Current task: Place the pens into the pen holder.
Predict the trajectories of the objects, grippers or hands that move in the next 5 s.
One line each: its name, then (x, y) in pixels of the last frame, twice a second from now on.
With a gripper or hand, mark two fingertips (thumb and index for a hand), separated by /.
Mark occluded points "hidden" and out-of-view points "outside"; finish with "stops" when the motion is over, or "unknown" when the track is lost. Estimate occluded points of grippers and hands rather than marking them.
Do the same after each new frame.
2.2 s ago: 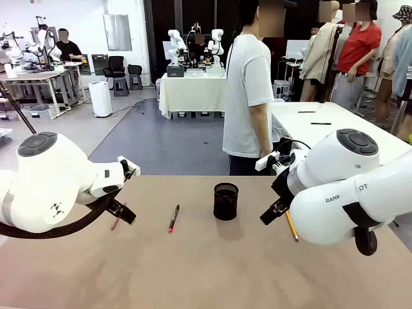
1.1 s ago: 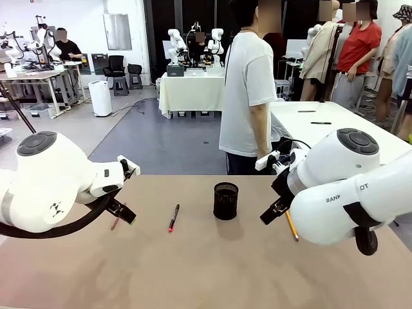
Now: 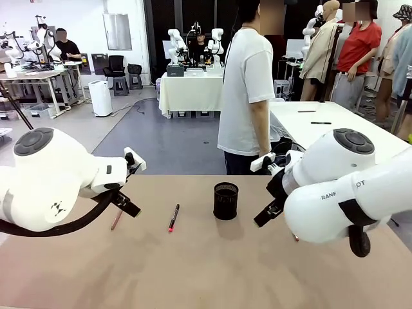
robot's left gripper: (136, 214)/(118, 198) (151, 199)/(136, 178) (154, 190)/(144, 166) (158, 194)/(148, 169) (158, 195)/(148, 171) (144, 204)/(144, 182) (118, 168)/(115, 152) (91, 151)/(85, 138) (69, 139)/(65, 126) (64, 134)/(58, 120) (61, 133)/(56, 118)
robot's right gripper: (280, 209)/(260, 224) (263, 203)/(242, 213) (272, 177)/(252, 184) (270, 179)/(251, 186) (272, 179)/(252, 186) (277, 174)/(260, 181) (294, 141)/(286, 154) (311, 127)/(307, 139) (331, 117)/(330, 128) (343, 112)/(344, 124) (345, 111)/(345, 123)

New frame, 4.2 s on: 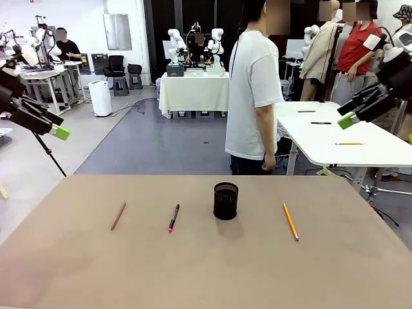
dark brown pencil: (306, 112) (306, 112) (306, 112) (306, 112) (306, 112) (306, 112) (305, 110) (298, 104) (292, 107) (292, 110) (294, 116)
hand on the left: (274, 167)/(268, 170) (275, 167)/(268, 170) (276, 167)/(269, 169) (276, 166)/(270, 169) (275, 167)/(268, 169) (271, 167)/(265, 169) (268, 161)/(262, 163) (291, 131)/(287, 135) (298, 107)/(297, 113) (298, 109)/(296, 115) (301, 114)/(300, 119)
hand on the right: outside outside outside outside outside (299, 108)/(306, 108) (301, 110)/(306, 110) (297, 106)/(301, 104) outside outside (319, 122)/(324, 123)
robot's left gripper: (66, 136)/(62, 123) (62, 131)/(56, 117) (60, 133)/(55, 118) (60, 133)/(55, 118) (70, 143)/(63, 128) (105, 166)/(85, 154) (114, 176)/(93, 165) (115, 173)/(92, 163) (127, 182)/(102, 179) (129, 192)/(105, 187) (127, 205)/(102, 203)

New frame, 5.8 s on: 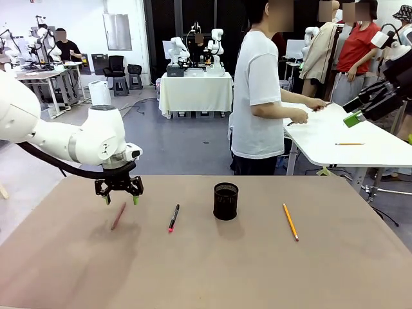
reddish-brown pencil: (118, 216) (118, 216) (118, 216) (119, 216) (119, 215) (121, 210) (135, 175) (152, 144) (157, 142) (172, 145) (192, 146)
dark brown pencil: (323, 107) (294, 111) hidden hidden hidden hidden hidden (281, 101) (281, 101) (278, 104) (264, 111)
black pen with red end: (295, 120) (295, 108) hidden hidden (285, 106) hidden (283, 97) (284, 98) (284, 99) (281, 102) (267, 109)
yellow pencil: (350, 144) (350, 144) (350, 144) (350, 144) (349, 142) (348, 135) (293, 96) (279, 103) (278, 105) (276, 108) (263, 113)
hand on the left: (307, 116)/(306, 122) (304, 103)/(303, 108) (302, 104)/(300, 109) (315, 109)/(313, 115) (357, 131)/(354, 137) (352, 131)/(350, 136) (297, 96)/(297, 101) (283, 99)/(283, 105) (282, 100)/(282, 107) (284, 102)/(282, 110) (271, 109)/(270, 116)
hand on the right: (320, 108)/(326, 106) (293, 109)/(298, 108) outside outside (282, 108)/(285, 110) (280, 106)/(283, 108) outside (278, 104)/(281, 108) (277, 111)/(280, 114) (275, 113)/(277, 117) (265, 112)/(268, 117)
robot's left gripper: (134, 203)/(109, 203) (135, 205)/(110, 204) (131, 210)/(107, 209) (127, 210)/(115, 210) (121, 213)/(119, 212) (126, 206)/(124, 206) (142, 167)/(140, 168) (157, 130)/(157, 131) (155, 133)/(155, 134) (181, 139)/(181, 139) (198, 135)/(197, 135)

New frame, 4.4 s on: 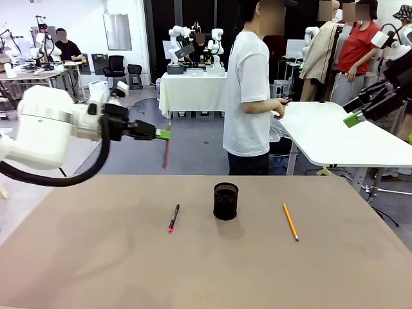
reddish-brown pencil: (167, 145) (188, 146) (206, 148) (209, 150) (179, 136) (149, 123) stops
dark brown pencil: (281, 103) (267, 110) (255, 117) (249, 123) (260, 132) (270, 141) (260, 137) (243, 137) (217, 162) (221, 184) (223, 196)
black pen with red end: (283, 101) (270, 108) (254, 115) (238, 127) (230, 157) (221, 187) (223, 197) stops
yellow pencil: (278, 108) (266, 112) (255, 118) (250, 124) (262, 129) (274, 134) (267, 133) (255, 135) (261, 138) (264, 140) (248, 138)
hand on the left: (286, 101)/(284, 109) (274, 108)/(272, 115) (258, 115)/(257, 120) (241, 127)/(239, 131) (231, 151)/(228, 156) (221, 175)/(218, 182) (236, 139)/(229, 144) (241, 133)/(237, 137) (212, 147)/(209, 151) (223, 174)/(218, 178) (245, 131)/(241, 138)
hand on the right: (277, 113)/(279, 117) (267, 112)/(270, 117) (256, 115)/(257, 120) (249, 122)/(246, 128) (260, 129)/(257, 135) (272, 135)/(268, 142) (260, 133)/(259, 138) (248, 134)/(245, 139) (257, 133)/(254, 142) (261, 137)/(257, 145) (247, 137)/(243, 142)
robot's left gripper: (171, 136)/(171, 137) (197, 136)/(197, 136) (213, 144)/(213, 144) (210, 143)/(210, 142) (174, 124)/(174, 124) (149, 116)/(149, 115) stops

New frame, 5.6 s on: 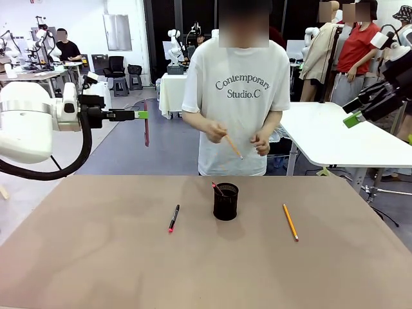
reddish-brown pencil: (146, 123) (146, 123) (146, 123) (146, 123) (165, 131) (186, 141) (219, 154) (228, 161) (231, 166) (231, 167) (228, 179)
yellow pencil: (231, 144) (220, 184) (221, 189) (223, 194) stops
hand on the left: (226, 133)/(222, 136) (214, 169)/(212, 173) (224, 164)/(220, 167) (234, 158)/(228, 162) outside outside outside outside outside outside outside
hand on the right: (253, 140)/(255, 145) (267, 154)/(269, 160) (275, 162)/(279, 167) (284, 170)/(288, 174) outside outside outside outside outside outside outside
robot's left gripper: (147, 115)/(146, 115) (147, 115)/(146, 115) (147, 115)/(146, 115) (147, 115)/(146, 115) (149, 116)/(149, 116) (189, 135)/(189, 134) (222, 149)/(222, 148) (230, 149)/(230, 148) (232, 156)/(232, 155) (232, 159)/(232, 158) (230, 165)/(230, 163)

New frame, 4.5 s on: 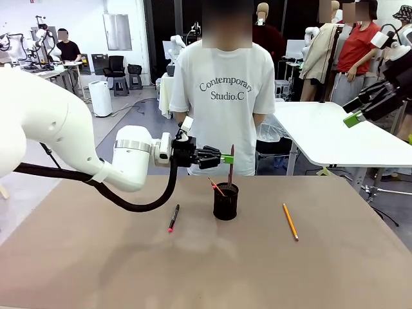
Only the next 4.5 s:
reddish-brown pencil: (231, 167) (228, 179) (226, 191) (225, 195) stops
robot's left gripper: (232, 159)/(232, 158) (230, 165)/(230, 163) (228, 169)/(229, 162) (219, 167)/(221, 155) (207, 166)/(208, 155) (184, 162)/(183, 152) (153, 145)/(148, 134) (135, 139)/(131, 128) (125, 135)/(125, 121) (126, 135)/(125, 122)

